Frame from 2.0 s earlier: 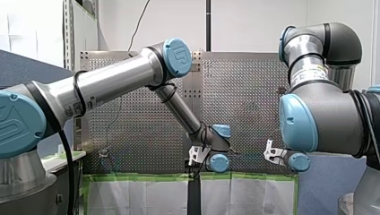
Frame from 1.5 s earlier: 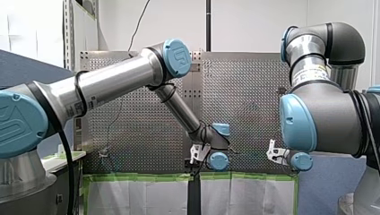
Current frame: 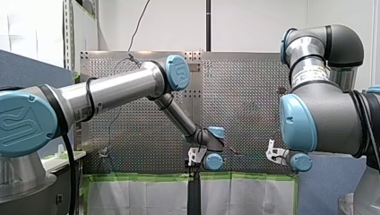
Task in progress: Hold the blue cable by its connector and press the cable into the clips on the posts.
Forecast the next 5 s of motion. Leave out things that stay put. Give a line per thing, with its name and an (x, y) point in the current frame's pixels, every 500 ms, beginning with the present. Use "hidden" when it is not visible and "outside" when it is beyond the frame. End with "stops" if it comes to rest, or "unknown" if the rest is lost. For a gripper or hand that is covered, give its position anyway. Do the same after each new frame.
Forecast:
robot's left gripper: (213, 153) (213, 151) (213, 151) (209, 147) (208, 146) (207, 147) (208, 146) (211, 151) (222, 151) (225, 151) (234, 151)
robot's right gripper: (281, 155) (280, 154) (279, 156) (280, 151) (280, 147) (281, 145) (283, 145) (283, 145) (282, 146) stops

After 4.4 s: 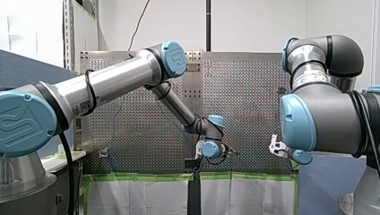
robot's left gripper: (225, 150) (232, 151) (234, 155) (234, 157) (233, 157) (234, 157) (233, 157) (229, 141) (219, 134) (211, 130) (205, 122)

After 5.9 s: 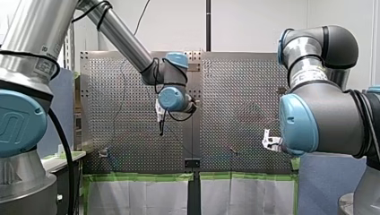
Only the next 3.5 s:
robot's left gripper: (193, 106) (184, 97) (174, 92) (167, 99) stops
robot's right gripper: (274, 144) (265, 135) (263, 119) (262, 113) stops

